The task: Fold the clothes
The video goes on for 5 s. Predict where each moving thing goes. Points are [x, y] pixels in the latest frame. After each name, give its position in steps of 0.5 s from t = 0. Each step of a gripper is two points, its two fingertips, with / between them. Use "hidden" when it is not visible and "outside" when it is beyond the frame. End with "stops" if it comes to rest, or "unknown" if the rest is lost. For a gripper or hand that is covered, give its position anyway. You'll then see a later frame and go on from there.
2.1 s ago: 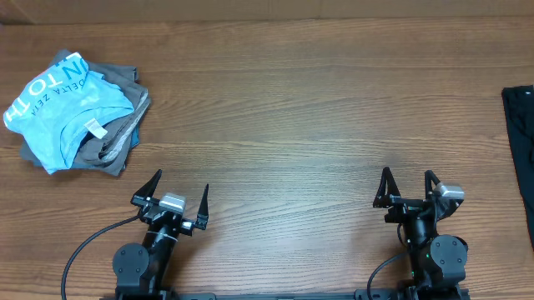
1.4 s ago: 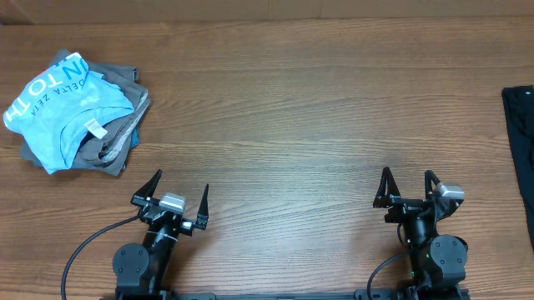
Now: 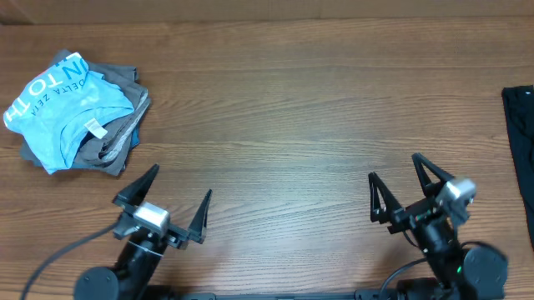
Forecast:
black t-shirt: [522, 147] hidden hidden [522, 147] [521, 145] [500, 139] [413, 133] [382, 139] [365, 142] [367, 142] [357, 144]
robot's left gripper: [157, 165]/[207, 186] [162, 148]/[206, 154] [177, 143]/[216, 145] [178, 142]/[217, 142] [178, 142]/[217, 140] [179, 145]/[217, 142] [143, 134]/[188, 128] [132, 130]/[180, 124] [218, 126]/[254, 130] [286, 168]/[305, 169] [277, 168]/[278, 168]
robot's right gripper: [371, 174]/[412, 156] [350, 129]/[386, 133] [461, 70]/[488, 100] outside [532, 147]/outside [484, 86]/[484, 87] [343, 107]/[343, 108] [285, 140]/[306, 139] [382, 119]/[397, 132] [394, 117]/[410, 131] [397, 118]/[419, 135]

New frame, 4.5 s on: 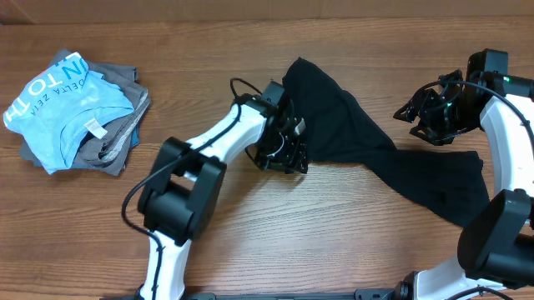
black t-shirt: [367, 142] [357, 144] [318, 153] [313, 153] [307, 150] [304, 143] [304, 142] [304, 142] [305, 142] [305, 142] [308, 133]
robot's left gripper: [286, 168]/[305, 169] [277, 168]/[278, 168] [218, 139]/[222, 139] [214, 138]/[220, 138] [216, 140]/[222, 140] [216, 140]/[223, 140] [215, 141]/[224, 141] [214, 142]/[224, 141] [204, 142]/[234, 142] [220, 158]/[238, 158] [221, 163]/[221, 164]
robot's right gripper: [394, 117]/[410, 131] [397, 118]/[419, 135] [394, 162]/[412, 176] [380, 190]/[394, 201] [379, 184]/[382, 188] [383, 126]/[390, 135] [385, 164]/[398, 178] [380, 171]/[387, 180] [385, 170]/[385, 170] [386, 169]/[386, 169] [393, 160]/[394, 160]

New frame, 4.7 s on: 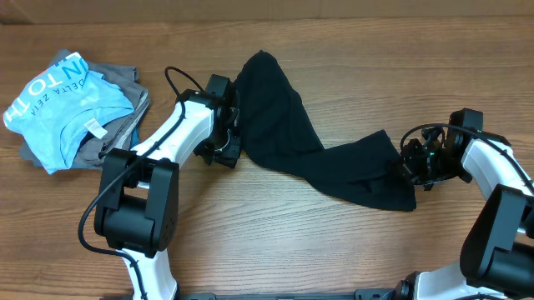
black t-shirt: [305, 142] [310, 127] [314, 113] [300, 121] [293, 115] [329, 49] [330, 68] [325, 73] [313, 103] [327, 115] [323, 133]
robot's left gripper: [223, 158]/[231, 159] [210, 150]/[210, 150] [178, 64]/[179, 64] [100, 67]/[100, 67] outside outside [185, 40]/[185, 40] [140, 16]/[141, 16] [68, 33]/[69, 33] [174, 3]/[174, 3] [197, 23]/[230, 28]
robot's right gripper: [386, 169]/[386, 169] [405, 149]/[405, 149] [448, 103]/[448, 103] [499, 99]/[499, 99] [500, 32]/[500, 33] outside [500, 61]/[500, 61] [531, 45]/[531, 45] outside outside [471, 58]/[491, 79]

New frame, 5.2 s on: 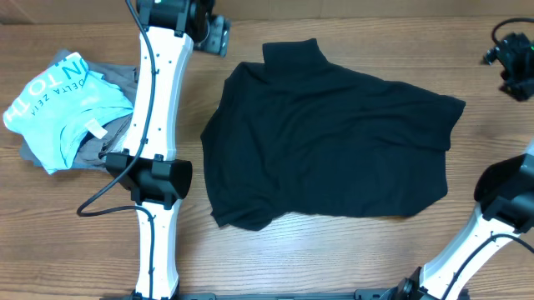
black t-shirt: [322, 140] [322, 140] [322, 140] [288, 143] [272, 142] stops
robot's left gripper: [183, 42]/[216, 46] [199, 108]/[216, 110] [218, 134]/[218, 134] [162, 143]/[162, 143] [180, 108]/[185, 107] [193, 93]/[200, 93] [205, 101]/[212, 101] [202, 102]/[209, 102] [178, 103]/[190, 103] [167, 111]/[183, 111] [169, 136]/[186, 136]
robot's right gripper: [481, 66]/[501, 90] [473, 79]/[494, 103] [472, 77]/[492, 101] [469, 75]/[489, 98] [405, 96]/[421, 108] [402, 98]/[413, 106] [421, 58]/[427, 63] [449, 84]/[458, 99] [471, 83]/[488, 103] [414, 140]/[436, 160] [379, 193]/[392, 212]

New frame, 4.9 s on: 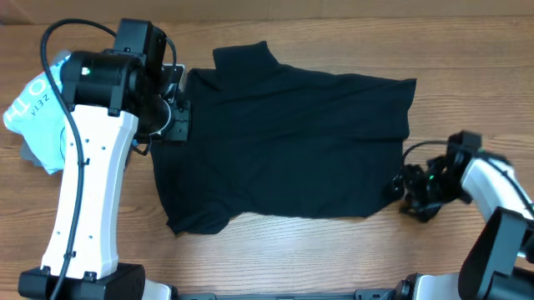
black t-shirt: [275, 140] [276, 141] [283, 142] [288, 142] [293, 140] [301, 140] [302, 141] [298, 140] [289, 138] [285, 137] [285, 137]
robot's left gripper: [169, 137]/[186, 137] [170, 134]/[187, 134] [170, 130]/[188, 130] [169, 129]/[189, 128] [168, 126]/[190, 126] [184, 143]/[204, 143] [229, 210]/[246, 210] [229, 216]/[229, 216] [169, 164]/[170, 163] [192, 165]/[201, 163] [220, 204]/[232, 203]
robot's right gripper: [381, 190]/[397, 211] [395, 198]/[395, 198] [405, 165]/[429, 185] [393, 204]/[406, 218] [424, 159]/[424, 159] [415, 159]/[427, 167] [413, 155]/[433, 169] [413, 155]/[433, 169] [411, 154]/[433, 169] [385, 169]/[402, 183] [381, 157]/[398, 174]

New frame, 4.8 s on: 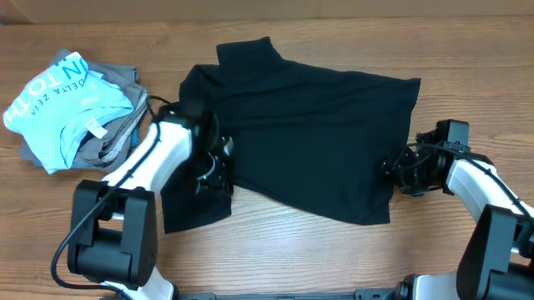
black t-shirt: [285, 137] [285, 137] [285, 137] [285, 136] [285, 136] [287, 133] [288, 131] [285, 127] [283, 122] stops
robot's left gripper: [219, 192]/[230, 191] [216, 209]/[229, 209] [215, 209]/[217, 209] [197, 223]/[217, 221] [199, 221]/[201, 221] [192, 203]/[192, 203] [182, 168]/[182, 168] [163, 161]/[163, 161] [165, 141]/[165, 141] [172, 143]/[172, 143] [172, 144]/[172, 144]
robot's right gripper: [375, 165]/[391, 179] [399, 149]/[416, 169] [383, 183]/[402, 204] [376, 186]/[396, 206] [376, 186]/[396, 205] [376, 189]/[397, 208] [373, 215]/[385, 227] [375, 227]/[375, 227] [385, 179]/[385, 180] [384, 175]/[392, 185] [375, 171]/[385, 181]

